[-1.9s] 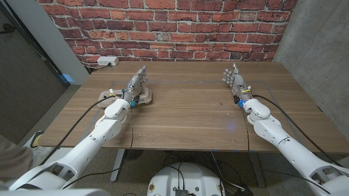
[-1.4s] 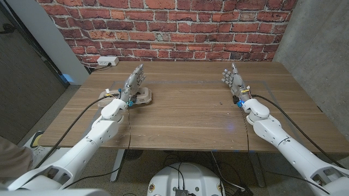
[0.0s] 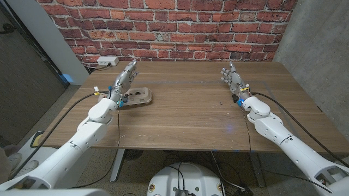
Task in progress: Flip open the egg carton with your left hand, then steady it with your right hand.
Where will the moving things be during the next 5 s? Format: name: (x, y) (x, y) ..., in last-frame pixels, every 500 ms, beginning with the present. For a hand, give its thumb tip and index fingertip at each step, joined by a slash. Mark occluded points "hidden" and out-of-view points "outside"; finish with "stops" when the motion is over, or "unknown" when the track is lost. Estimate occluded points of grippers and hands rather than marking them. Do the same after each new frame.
left robot hand: (135, 60)/(136, 66) (133, 61)/(130, 58) (131, 62)/(125, 56) (132, 65)/(124, 56) (135, 68)/(124, 57) (134, 75)/(127, 62) (135, 82)/(130, 67) (135, 88)/(131, 70) (134, 95)/(131, 76) (133, 101)/(129, 82) (130, 108)/(129, 88)

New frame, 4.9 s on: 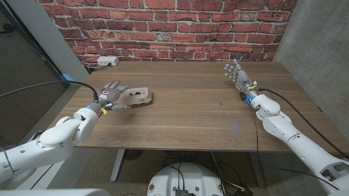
left robot hand: (131, 107)/(130, 88) (124, 109)/(128, 91) (122, 110)/(127, 91) (123, 111)/(129, 93) (126, 111)/(132, 94) (127, 110)/(132, 94) (126, 110)/(131, 93) (125, 110)/(130, 92) (125, 109)/(131, 94) stops

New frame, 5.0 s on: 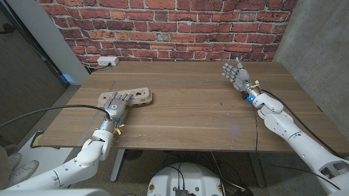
beige cardboard egg carton: (125, 98) (128, 98) (132, 96) (139, 92) (152, 89) (158, 85) (161, 83) (165, 81) (168, 80) (170, 80) (171, 82)
left robot hand: (126, 107)/(133, 96) (127, 105)/(135, 96) (131, 100)/(136, 91) (136, 91)/(139, 83) (144, 83)/(147, 74) (151, 79)/(153, 71) (155, 78)/(157, 70) (158, 76)/(159, 68) (160, 73)/(160, 65) (162, 73)/(163, 65) (164, 75)/(165, 67)
right robot hand: (237, 57)/(225, 64) (237, 57)/(225, 64) (237, 57)/(226, 64) (238, 58)/(227, 64) (239, 60)/(229, 65) (232, 66)/(226, 68) (223, 72)/(220, 72) (218, 76)/(216, 73) (214, 79)/(210, 73) (209, 83)/(204, 74) (206, 86)/(198, 79)

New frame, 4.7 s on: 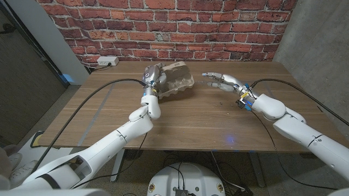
beige cardboard egg carton: (171, 81) (171, 82) (171, 83) (173, 84) (175, 83) (175, 84) (175, 85) (175, 87) (175, 91) (174, 94) (173, 95)
right robot hand: (207, 84)/(202, 75) (205, 88)/(195, 81) (203, 90)/(193, 83) (202, 90)/(192, 82) (199, 92)/(188, 83) (199, 93)/(188, 87) (201, 93)/(191, 92) (202, 94)/(193, 95) stops

